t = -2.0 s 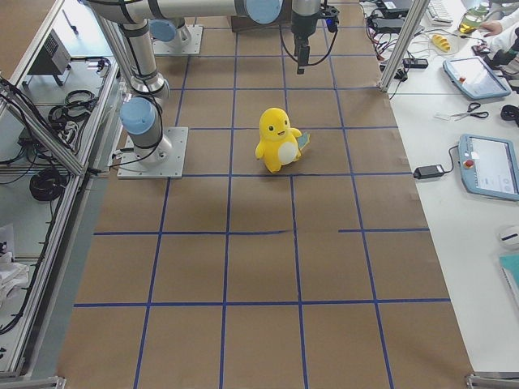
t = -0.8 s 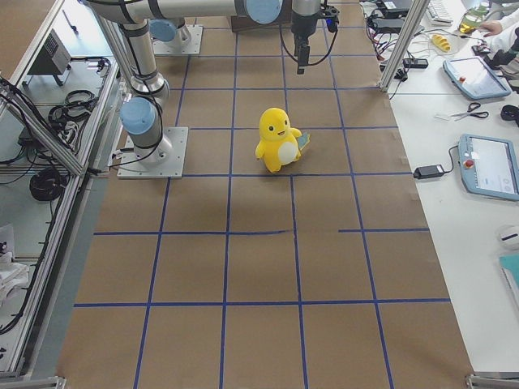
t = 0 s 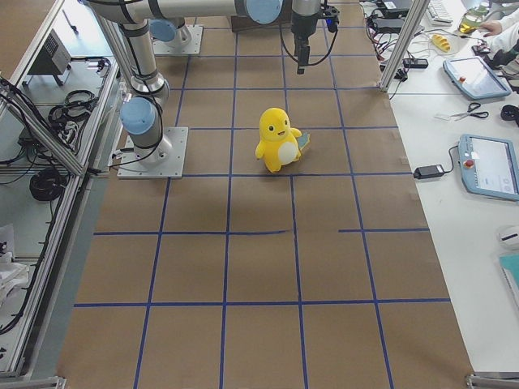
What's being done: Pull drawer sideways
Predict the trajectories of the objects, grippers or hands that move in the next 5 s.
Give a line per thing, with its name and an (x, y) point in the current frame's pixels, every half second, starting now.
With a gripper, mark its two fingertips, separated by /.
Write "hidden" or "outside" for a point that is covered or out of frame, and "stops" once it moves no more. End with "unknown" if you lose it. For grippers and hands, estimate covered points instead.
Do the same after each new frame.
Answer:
robot's left gripper: outside/(273, 5) (262, 3)/(265, 19) (263, 7)/(264, 25) (266, 1)/(262, 19) outside/(263, 11) outside/(265, 6) outside/(263, 6) outside/(263, 5) outside/(263, 1) outside outside

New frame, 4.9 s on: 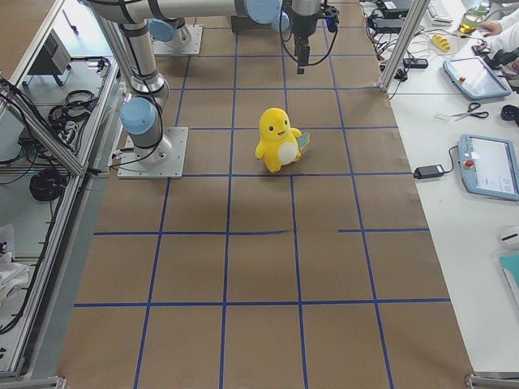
robot's left gripper: outside outside outside outside/(266, 0) outside/(267, 1) outside/(268, 3) (271, 1)/(269, 6) (272, 3)/(270, 8) stops

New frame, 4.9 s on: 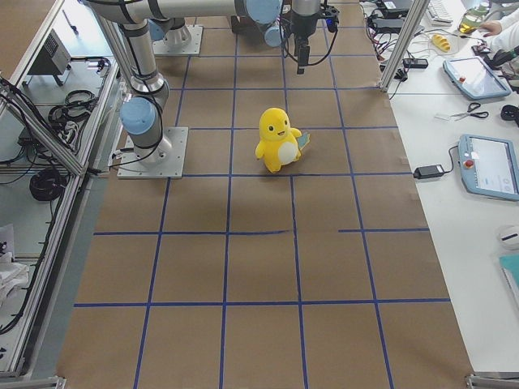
robot's left gripper: (274, 6)/(273, 10) (274, 7)/(273, 11) (274, 7)/(273, 11) (275, 8)/(273, 12) (275, 7)/(272, 14) (276, 3)/(271, 18) (276, 2)/(272, 19) (273, 5)/(271, 23) (272, 2)/(272, 21) outside/(275, 12) outside/(278, 0)

